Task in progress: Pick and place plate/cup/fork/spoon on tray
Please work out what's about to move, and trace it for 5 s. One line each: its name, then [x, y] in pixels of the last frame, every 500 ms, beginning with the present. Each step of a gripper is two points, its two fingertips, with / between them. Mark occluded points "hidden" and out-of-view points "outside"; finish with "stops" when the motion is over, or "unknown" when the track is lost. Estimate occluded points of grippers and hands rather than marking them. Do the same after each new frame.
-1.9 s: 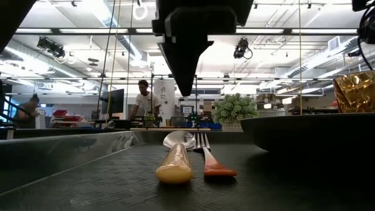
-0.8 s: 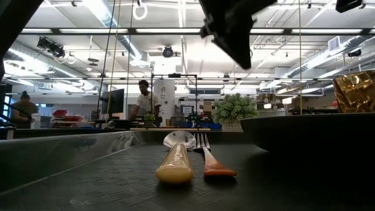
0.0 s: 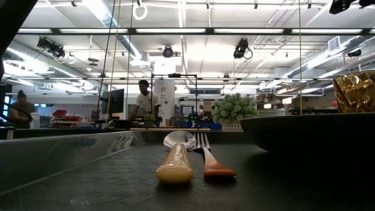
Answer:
spoon with yellow handle: [176, 158] [176, 158] [176, 158] [176, 158] [176, 158] [176, 158] [176, 158] [176, 158] [176, 158] [172, 158] [166, 158]
robot's left gripper: outside outside outside [292, 13]/[292, 13] [244, 79]/[244, 79] [202, 92]/[201, 92] [185, 102]/[184, 102] [198, 118]/[198, 118] [206, 139]/[206, 139] [197, 147]/[197, 147] [201, 144]/[201, 144]
robot's right gripper: outside outside [305, 11]/[305, 11] [297, 18]/[297, 19] [291, 31]/[291, 31] stops

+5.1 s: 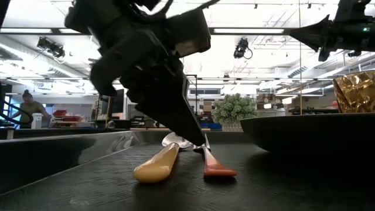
spoon with yellow handle: [165, 158] [165, 158] [165, 158] [165, 158] [165, 158] [165, 158] [165, 158] [164, 158] [160, 158] [156, 158] [154, 158]
robot's left gripper: [203, 143]/[203, 143] [197, 149]/[196, 149] [201, 124]/[201, 124] [198, 136]/[197, 136] [201, 145]/[201, 145] [206, 143]/[206, 143] [211, 145]/[211, 145] [218, 139]/[218, 139] [199, 138]/[199, 138] [202, 152]/[202, 152] [202, 136]/[202, 136]

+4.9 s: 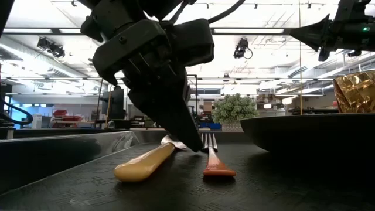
robot's left gripper: [203, 149]/[203, 149] [202, 60]/[202, 60] [147, 48]/[147, 48] [109, 37]/[109, 37] [96, 32]/[96, 32] [96, 38]/[96, 38] [92, 33]/[91, 32] [92, 39]/[90, 38] stops
robot's right gripper: [291, 32]/[291, 32] [291, 32]/[291, 32] [291, 32]/[291, 32] [291, 32]/[291, 32] [291, 32]/[291, 32] [291, 32]/[291, 32] [291, 31]/[291, 32] [288, 47]/[288, 47] stops

